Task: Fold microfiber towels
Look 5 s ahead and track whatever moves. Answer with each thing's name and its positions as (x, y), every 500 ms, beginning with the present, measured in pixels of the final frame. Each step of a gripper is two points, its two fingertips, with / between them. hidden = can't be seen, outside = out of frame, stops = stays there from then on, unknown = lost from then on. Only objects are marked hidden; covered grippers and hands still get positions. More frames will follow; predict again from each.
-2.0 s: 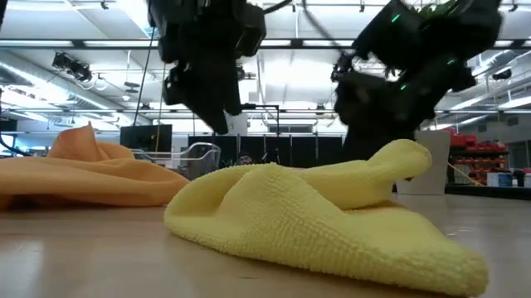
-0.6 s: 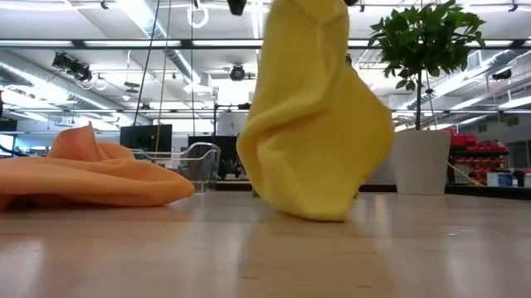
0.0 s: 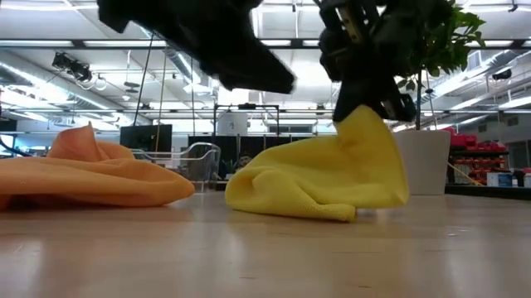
yellow microfiber towel: (324, 174) (324, 176) (324, 177) (325, 162) (326, 146) (328, 131) (361, 222) stops
robot's left gripper: (294, 92)/(295, 85) (331, 131)/(338, 138) (332, 141)/(333, 143) (281, 63)/(281, 63) (235, 9)/(235, 9) (192, 72)/(192, 72) (168, 121)/(169, 98) (252, 145)/(256, 134) (238, 201)/(238, 200) stops
robot's right gripper: (342, 122)/(342, 122) (347, 130)/(347, 130) (347, 132)/(347, 132) (374, 103)/(374, 103) (373, 38)/(373, 38) outside outside outside (478, 168)/(479, 169) (490, 181)/(498, 185) (470, 188)/(490, 201)

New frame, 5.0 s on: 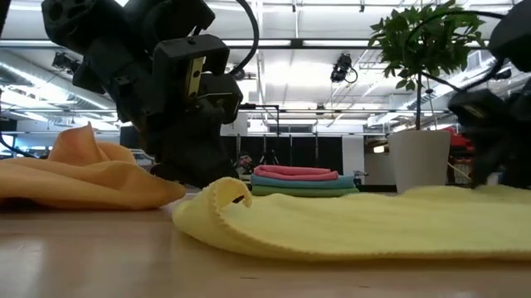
yellow microfiber towel: (363, 223) (372, 218) (394, 210) (411, 199) (407, 209) (391, 215) (387, 221) (394, 223) (394, 227) (324, 241) (307, 244)
robot's left gripper: (240, 199)/(241, 198) (239, 201)/(239, 200) (249, 191)/(250, 190) (273, 166)/(274, 165) (264, 198)/(264, 198) (207, 210)/(207, 208) (275, 101)/(275, 99) (280, 146)/(281, 145) (275, 208)/(276, 208) (202, 228)/(200, 227) (242, 79)/(206, 36)
robot's right gripper: (470, 188)/(490, 201) (434, 141)/(435, 142) (447, 160)/(447, 160) (442, 143)/(442, 143) (418, 131)/(430, 137) (484, 209)/(490, 211) (468, 217)/(467, 216) (465, 108)/(463, 113) (476, 225)/(478, 229) outside outside

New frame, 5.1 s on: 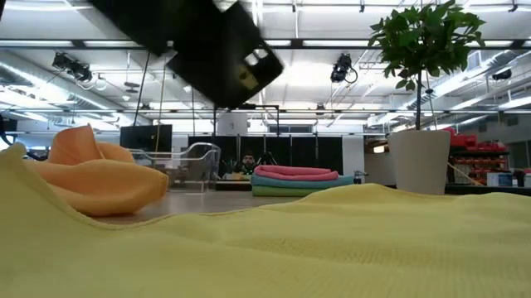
yellow microfiber towel: (307, 244) (307, 244) (307, 244) (307, 244) (307, 244) (307, 244) (307, 244) (308, 245) (319, 226) (345, 174) (366, 142)
robot's left gripper: (205, 100)/(132, 46) (103, 158)/outside (91, 160)/outside (91, 160)/outside (74, 159)/outside (32, 167)/outside (56, 167)/outside (27, 179)/outside (8, 174)/(3, 174) outside outside

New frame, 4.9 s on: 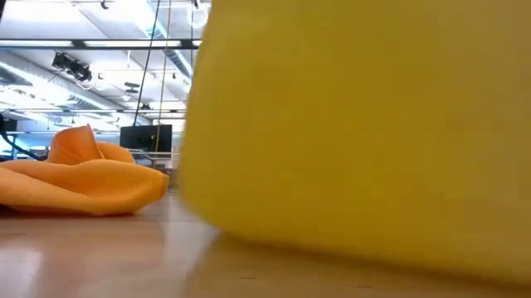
yellow microfiber towel: (365, 132) (370, 181) (373, 211) (371, 213) stops
robot's left gripper: outside (273, 146)/(273, 146) (283, 152)/(283, 152) (278, 158)/(279, 158) (269, 159)/(270, 160) (321, 132)/(321, 132) (275, 128)/(284, 125) (272, 155)/(279, 147) (275, 169)/(280, 163) stops
robot's right gripper: outside outside outside (527, 172)/(528, 172) (511, 175)/(516, 173) outside outside outside outside outside outside

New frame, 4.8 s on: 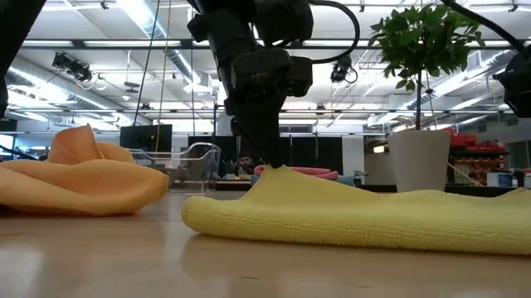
yellow microfiber towel: (369, 215) (367, 211) (365, 206) (365, 207) (375, 214) (386, 221) (398, 228) (398, 228) (415, 224) stops
robot's left gripper: (276, 167)/(277, 166) (276, 167)/(276, 167) (264, 150)/(264, 150) (264, 153)/(265, 152) (269, 148)/(273, 146) (265, 207)/(266, 207) (300, 195)/(302, 192) (279, 173)/(280, 173) (292, 197)/(293, 196) (304, 54)/(302, 50) (322, 158)/(294, 178)
robot's right gripper: outside outside (516, 165)/(517, 166) (496, 176)/(498, 178) (478, 165)/(493, 173) outside (491, 173)/(491, 172) outside (478, 191)/(478, 191) outside outside

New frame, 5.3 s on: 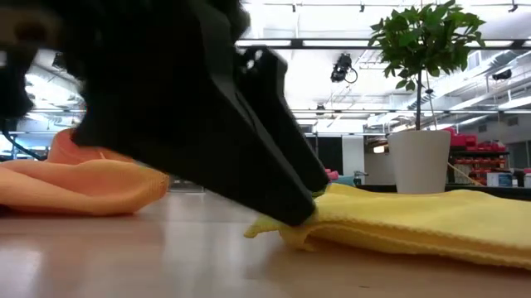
yellow microfiber towel: (415, 224) (415, 224) (416, 224) (417, 224) (417, 224) (417, 216) (405, 191) (402, 190) (408, 204) stops
robot's left gripper: (320, 189)/(303, 220) (311, 224)/(303, 261) (308, 239)/(301, 269) (306, 246)/(302, 274) (307, 252)/(302, 276) (297, 234)/(296, 236) (296, 12)/(296, 7) (294, 158)/(295, 156) (299, 184)/(300, 182) (297, 210)/(298, 209) (298, 215)/(298, 214)
robot's right gripper: outside outside outside outside outside outside outside (499, 185)/(499, 185) (478, 195)/(478, 195) (476, 208)/(477, 208) (463, 169)/(470, 176)

